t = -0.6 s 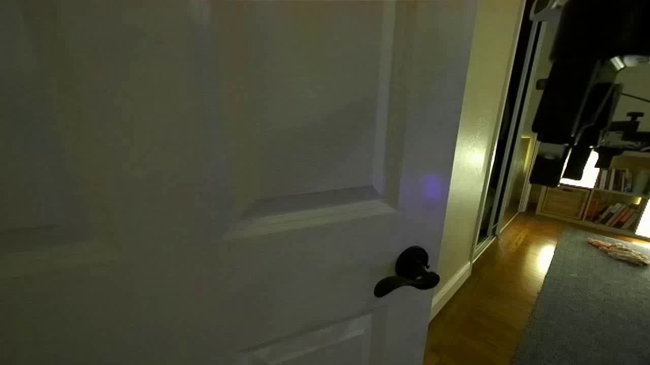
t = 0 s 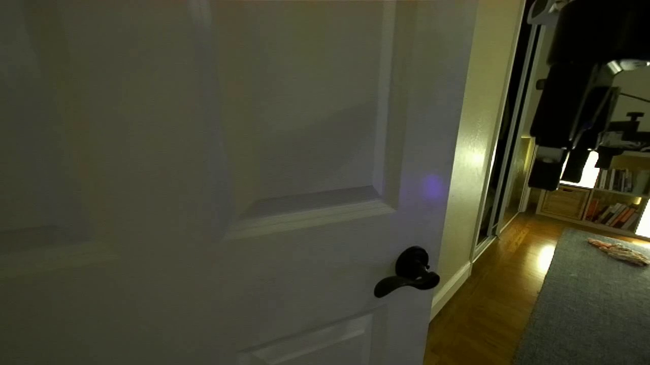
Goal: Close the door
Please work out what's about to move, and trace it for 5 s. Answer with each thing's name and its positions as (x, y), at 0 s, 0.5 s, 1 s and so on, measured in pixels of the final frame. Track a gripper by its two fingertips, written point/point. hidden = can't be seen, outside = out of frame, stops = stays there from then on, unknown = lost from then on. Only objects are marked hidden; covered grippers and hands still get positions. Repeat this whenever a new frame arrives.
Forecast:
white paneled door with black handle: (225, 179) (223, 179) (221, 179) (215, 179) (203, 179) (187, 180) (175, 181) (170, 182) stops
gripper: (565, 180)/(542, 185) (513, 191)/(486, 197) (447, 189)/(431, 192) (412, 165)/(411, 165) (390, 153)/(387, 153) (363, 139)/(361, 139) (341, 139)/(339, 139) (323, 137)/(321, 137) (316, 138)/(314, 138) (322, 151)/(316, 152) (354, 173)/(331, 177)

